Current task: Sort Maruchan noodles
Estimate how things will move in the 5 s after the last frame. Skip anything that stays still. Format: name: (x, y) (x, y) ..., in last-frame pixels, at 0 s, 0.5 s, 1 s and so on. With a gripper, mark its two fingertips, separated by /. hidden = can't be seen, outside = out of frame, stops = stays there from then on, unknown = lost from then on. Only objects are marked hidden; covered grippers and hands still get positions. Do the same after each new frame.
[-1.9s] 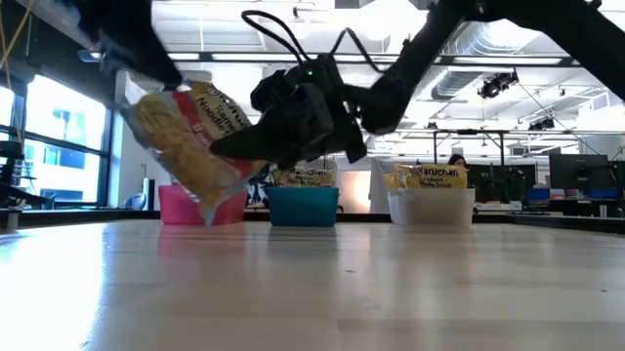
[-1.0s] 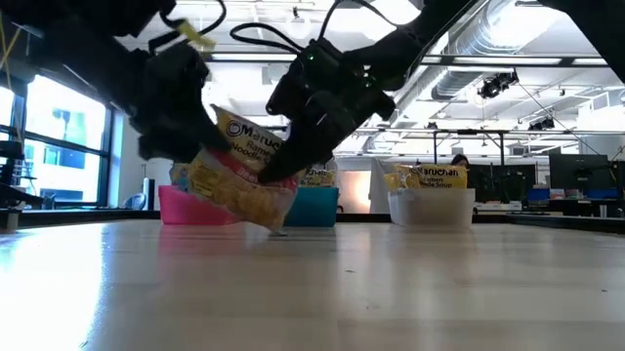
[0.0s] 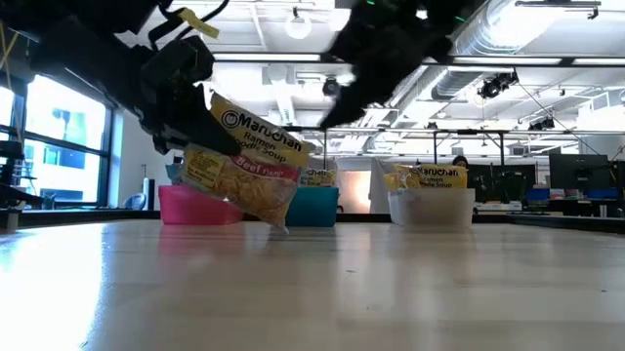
beef ramen packet: (248, 161) (282, 86) (296, 54) (298, 55) (300, 68) (286, 90) (282, 86) (272, 92) (226, 115) (207, 145) (195, 167)
robot's left gripper: (236, 155)/(237, 152) (276, 87)/(277, 83) (288, 55)/(289, 51) (288, 60)/(289, 51) (241, 83)/(242, 65) (257, 63)/(258, 44) (289, 77)/(288, 62) (284, 84)/(283, 80) (227, 105)/(224, 104) (202, 137)/(199, 136) (199, 157)/(197, 157)
robot's right gripper: (333, 115)/(323, 127) (349, 81)/(341, 103) (326, 36)/(316, 68) (319, 45)/(314, 60) (323, 70)/(319, 79) (305, 83)/(303, 89) (303, 82)/(301, 87) (303, 84)/(301, 91) (315, 103)/(315, 107) (323, 113)/(322, 115) (323, 111)/(322, 113)

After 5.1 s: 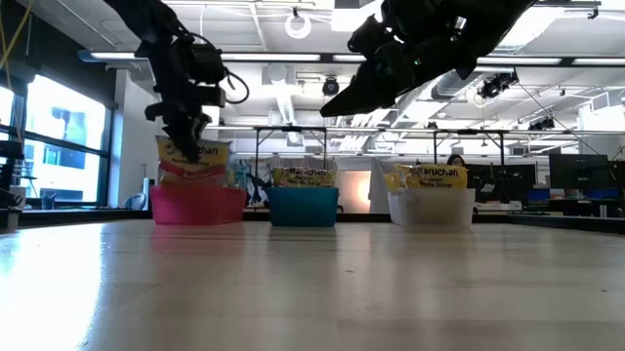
beef ramen packet: (193, 171) (198, 185) (200, 189) stops
robot's left gripper: (198, 160)/(196, 160) (203, 179)/(198, 180) (208, 175)/(202, 177) (206, 151)/(203, 152) (182, 168)/(182, 168) (204, 144)/(205, 144) (244, 97)/(244, 96) (263, 90)/(262, 89) (270, 101)/(269, 100) stops
robot's right gripper: (323, 111)/(322, 113) (324, 112)/(322, 114) (325, 115)/(324, 117) (326, 116)/(324, 118) (327, 118)/(326, 120) (329, 117)/(328, 119) (486, 160)/(485, 160) outside outside outside outside

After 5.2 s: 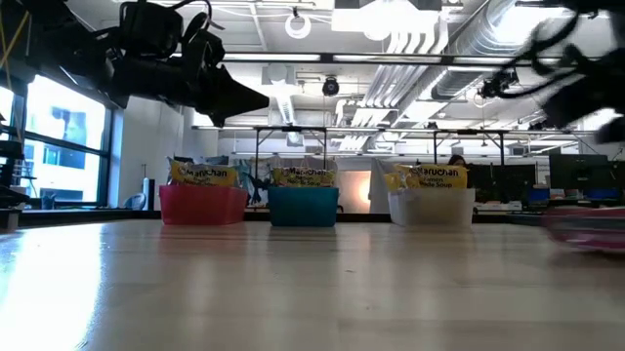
lime chili shrimp ramen packet: (598, 229) (554, 233) (497, 234) (457, 233) (457, 233) (461, 231) (465, 228) (437, 185) (410, 120) (413, 84) (399, 71)
robot's left gripper: (270, 102)/(270, 101) (270, 103)/(269, 102) (270, 98)/(270, 95) (303, 161)/(304, 150) (371, 201)/(376, 183) (395, 221)/(397, 207) (393, 218)/(393, 217) (387, 159)/(387, 159) (375, 71)/(375, 71) (378, 49)/(378, 49) (371, 43)/(371, 42)
robot's right gripper: outside outside (527, 238)/(527, 238) (410, 204)/(410, 204) (406, 201)/(406, 201) (405, 199)/(405, 199) (439, 171)/(439, 171) (477, 173)/(477, 182) (438, 99)/(431, 128) (423, 50)/(412, 84) (394, 46)/(388, 67)

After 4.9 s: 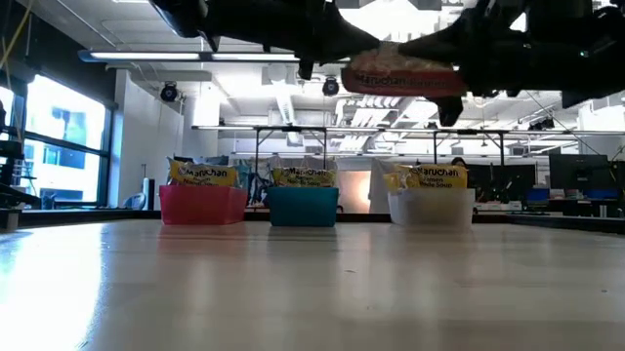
lime chili shrimp ramen packet: (402, 70) (387, 75) (361, 95) (334, 114) (322, 121) (313, 124) (304, 127) (300, 153) (298, 180) (296, 188) (296, 191)
robot's left gripper: (376, 47)/(376, 46) (336, 55)/(338, 49) (315, 79)/(315, 68) (316, 89)/(316, 72) (319, 99)/(318, 87) (318, 96)/(318, 93) (303, 106)/(302, 106) (300, 152)/(301, 152) (296, 163)/(296, 163) (295, 172)/(296, 172) (296, 166)/(297, 167)
robot's right gripper: (400, 48)/(393, 74) (383, 58)/(380, 71) (361, 99)/(358, 104) (329, 112)/(328, 116) (322, 103)/(321, 106) (320, 100)/(320, 105) (372, 104)/(372, 105) (383, 97)/(383, 97) stops

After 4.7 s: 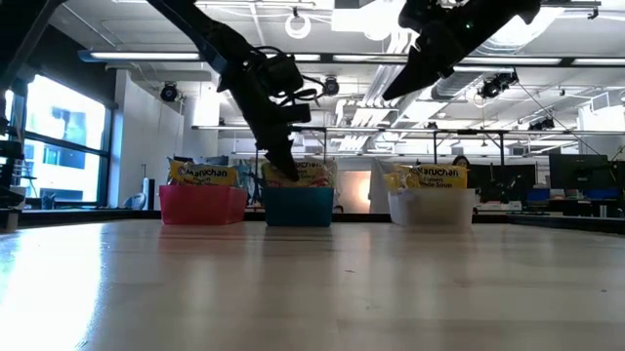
robot's left gripper: (295, 179)/(295, 180) (297, 149)/(299, 150) (316, 101)/(316, 98) (285, 99)/(285, 98) (247, 95)/(247, 95) (208, 111)/(208, 111) (196, 110)/(196, 110) (179, 105)/(179, 105) (169, 101)/(169, 101) (169, 107)/(169, 107) (169, 107)/(169, 107)
robot's right gripper: (384, 98)/(384, 98) (385, 99)/(385, 100) (389, 104)/(389, 104) (421, 95)/(421, 95) (455, 87)/(455, 87) (474, 85)/(474, 85) (473, 101)/(473, 101) (472, 107)/(472, 107) stops

